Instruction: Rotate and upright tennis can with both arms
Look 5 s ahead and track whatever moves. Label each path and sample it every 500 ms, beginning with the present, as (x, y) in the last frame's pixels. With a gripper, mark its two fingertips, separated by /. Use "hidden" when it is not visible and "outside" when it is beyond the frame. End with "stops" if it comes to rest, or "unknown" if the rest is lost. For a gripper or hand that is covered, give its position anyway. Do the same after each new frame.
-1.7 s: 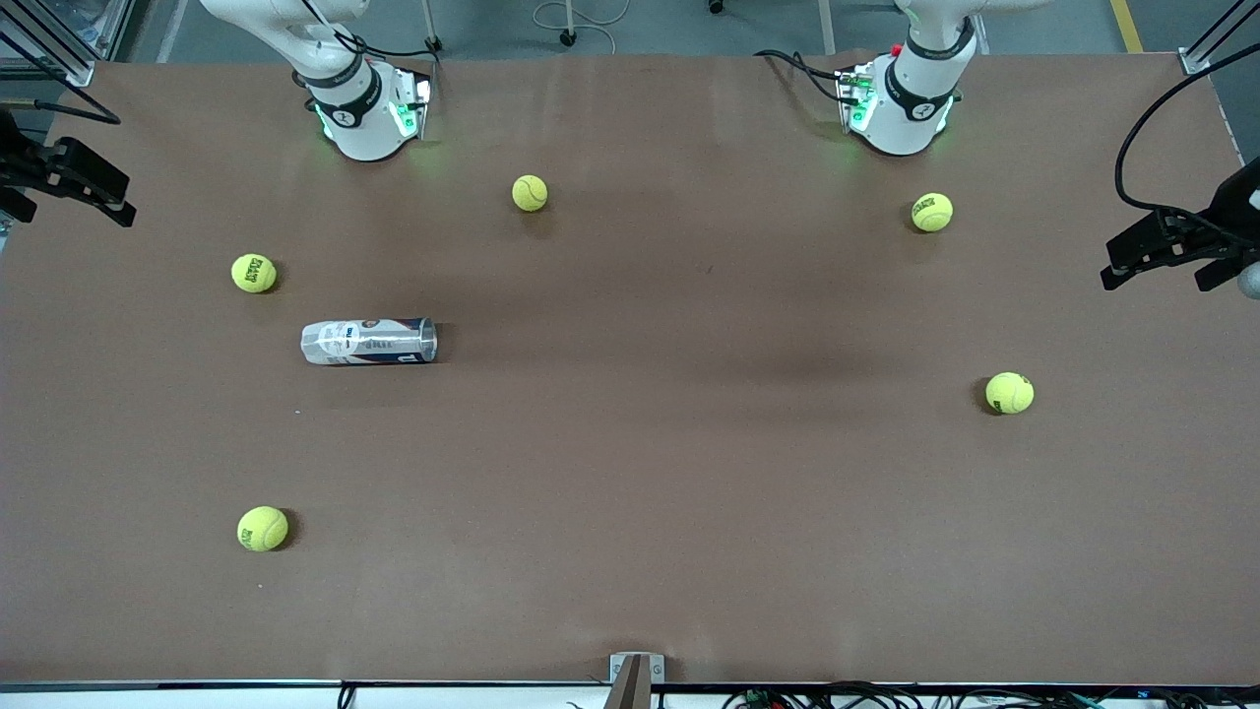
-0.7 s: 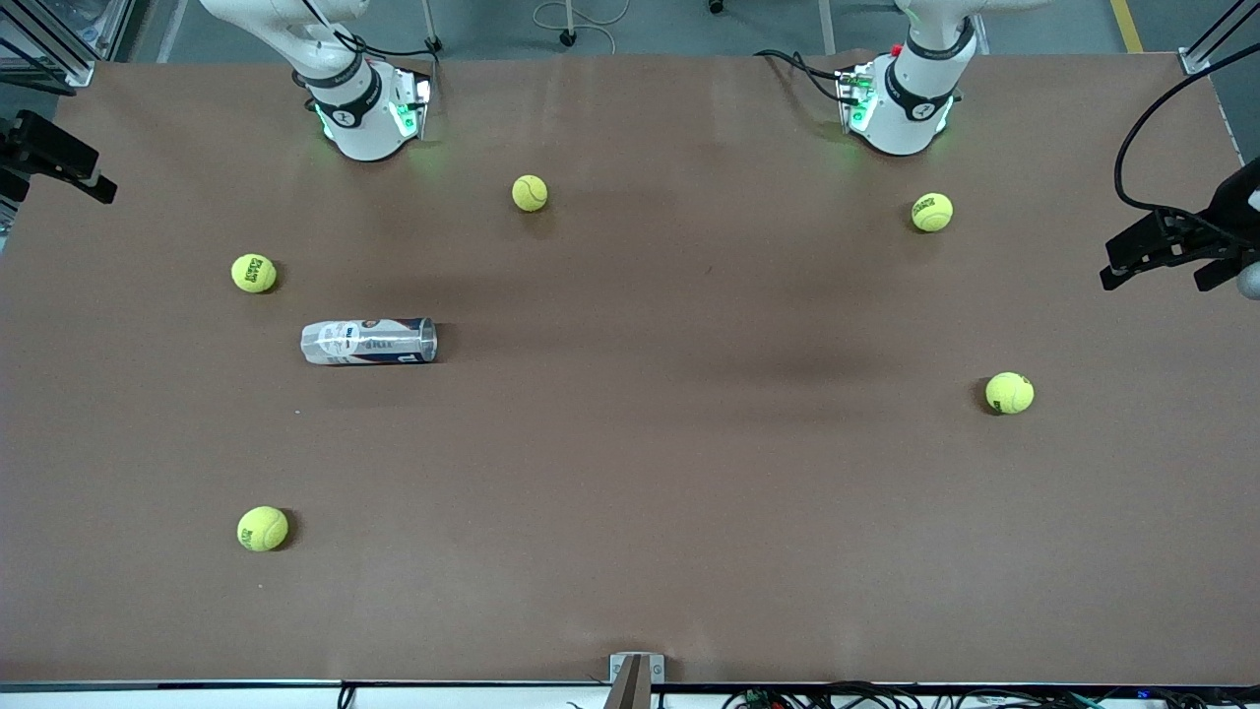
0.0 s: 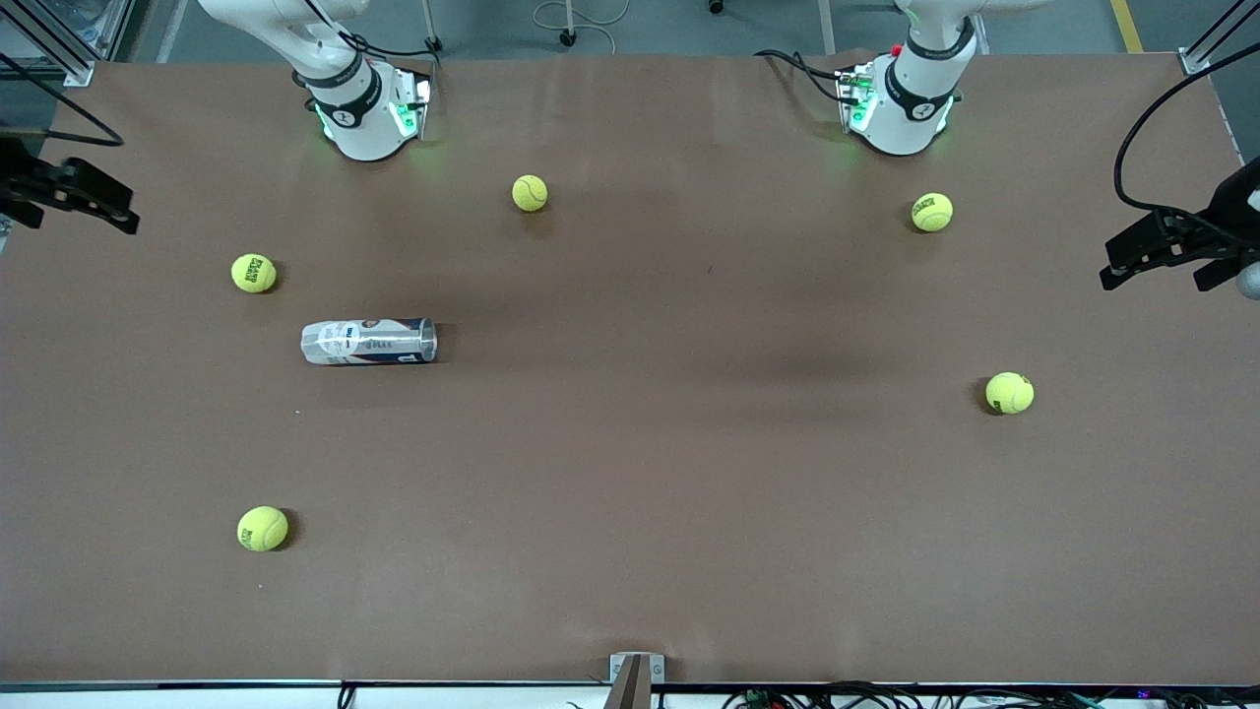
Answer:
robot's right gripper: (44, 221)/(133, 227) (162, 253)/(254, 269) (205, 267)/(268, 312) (249, 291)/(260, 355) (286, 303)/(284, 362) (323, 310)/(315, 363) (348, 312)/(341, 362) (356, 319)/(351, 367) (359, 321)/(355, 367) stops

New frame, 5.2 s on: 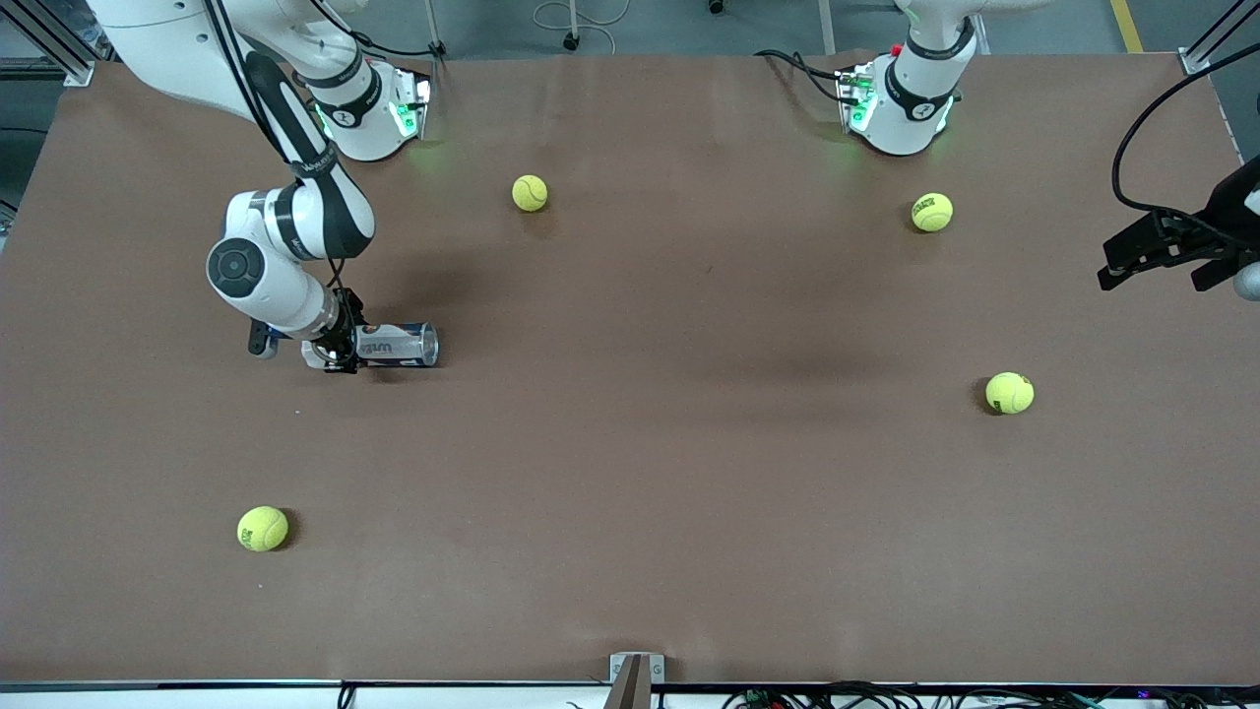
clear tennis ball can: (370, 347) (412, 355) (519, 358) (586, 351) (654, 343) (681, 343) stops
robot's left gripper: (1105, 283)/(1192, 283) (1105, 283)/(1191, 283) (1103, 283)/(1190, 284) (1103, 283)/(1189, 284) (1094, 286)/(1180, 287) (1072, 286)/(1153, 287) (1043, 291)/(1121, 295) (952, 284)/(1023, 293) (892, 302)/(939, 306) (842, 330)/(869, 330) (772, 346)/(793, 344)
robot's right gripper: (362, 329)/(359, 362) (406, 337)/(402, 371) (510, 343)/(509, 378) (600, 338)/(604, 372) (649, 329)/(655, 362) (669, 328)/(677, 360) (674, 331)/(682, 366) (673, 325)/(681, 370) (674, 324)/(683, 370) (678, 316)/(687, 363) (638, 332)/(649, 384)

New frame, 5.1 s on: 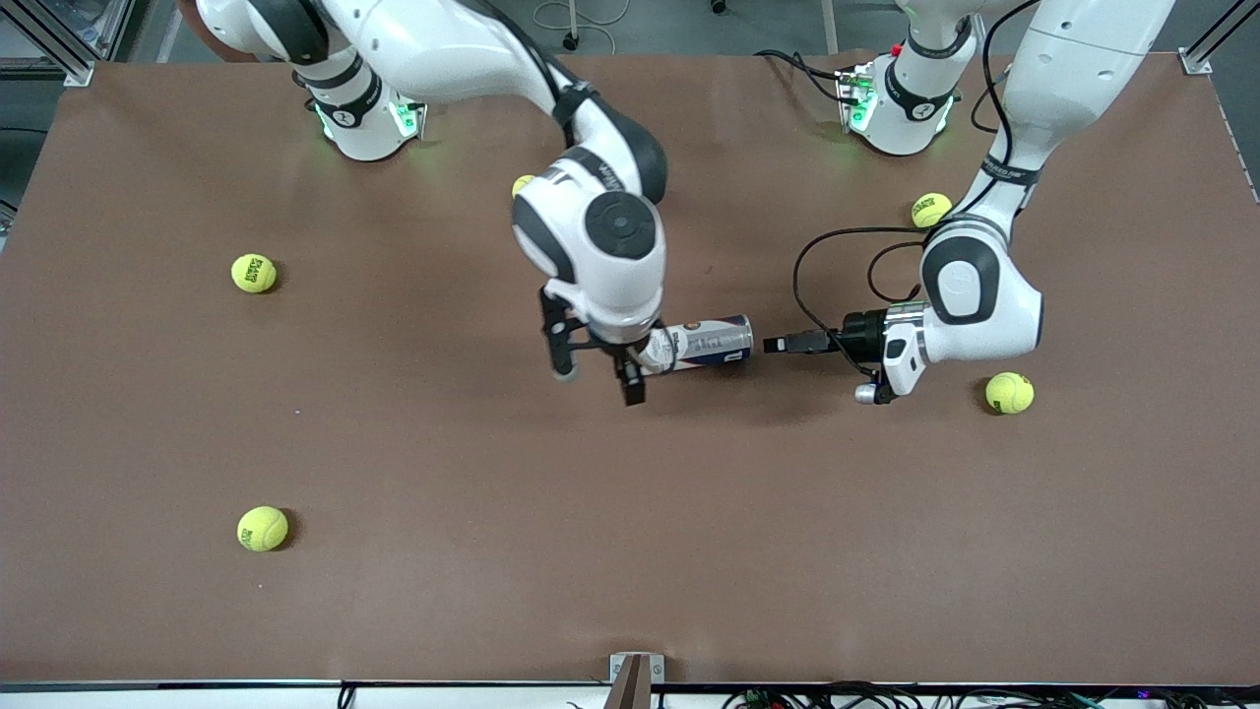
clear tennis ball can: (689, 345) (689, 345) (695, 350) (701, 356) (724, 362) (761, 367) (796, 344) (737, 320) (690, 318) (681, 323) (680, 323)
robot's left gripper: (765, 347)/(787, 345) (737, 349)/(760, 347) (716, 346)/(736, 344) (722, 356)/(725, 356) (740, 378)/(741, 378) (779, 377)/(781, 378) (799, 346)/(803, 345) (730, 324)/(735, 323) (673, 340)/(677, 339) (666, 346)/(674, 344) (640, 354)/(689, 339)
robot's right gripper: (615, 341)/(628, 395) (455, 393)/(479, 449) (269, 419)/(313, 461) (141, 394)/(208, 413) (74, 320)/(152, 332) (66, 312)/(143, 324) (95, 294)/(172, 302) (84, 291)/(162, 299) (64, 287)/(145, 293) (61, 273)/(138, 279) (52, 244)/(132, 250)

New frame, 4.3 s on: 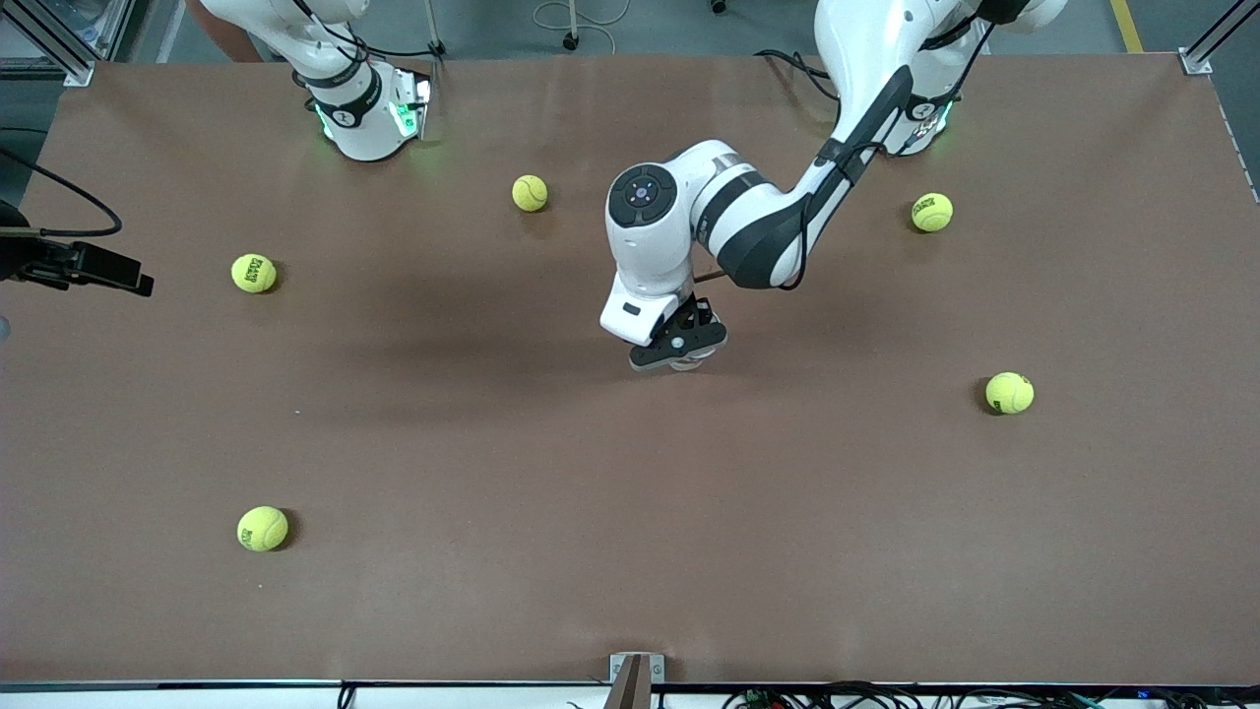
robot's left gripper: (668, 345)/(672, 344) (650, 353)/(685, 342) (631, 346)/(691, 330) (632, 336)/(695, 319) (748, 350)/(817, 331) (921, 333)/(1000, 321) (1035, 289)/(1124, 287) (1050, 272)/(1139, 270) (1079, 258)/(1164, 260) (1078, 244)/(1164, 246) (1093, 247)/(1178, 247)
robot's right gripper: (71, 281)/(147, 287) (50, 253)/(129, 260) (56, 226)/(138, 231) (47, 215)/(130, 220) (46, 214)/(129, 218) (46, 213)/(129, 218) (47, 213)/(130, 217) stops

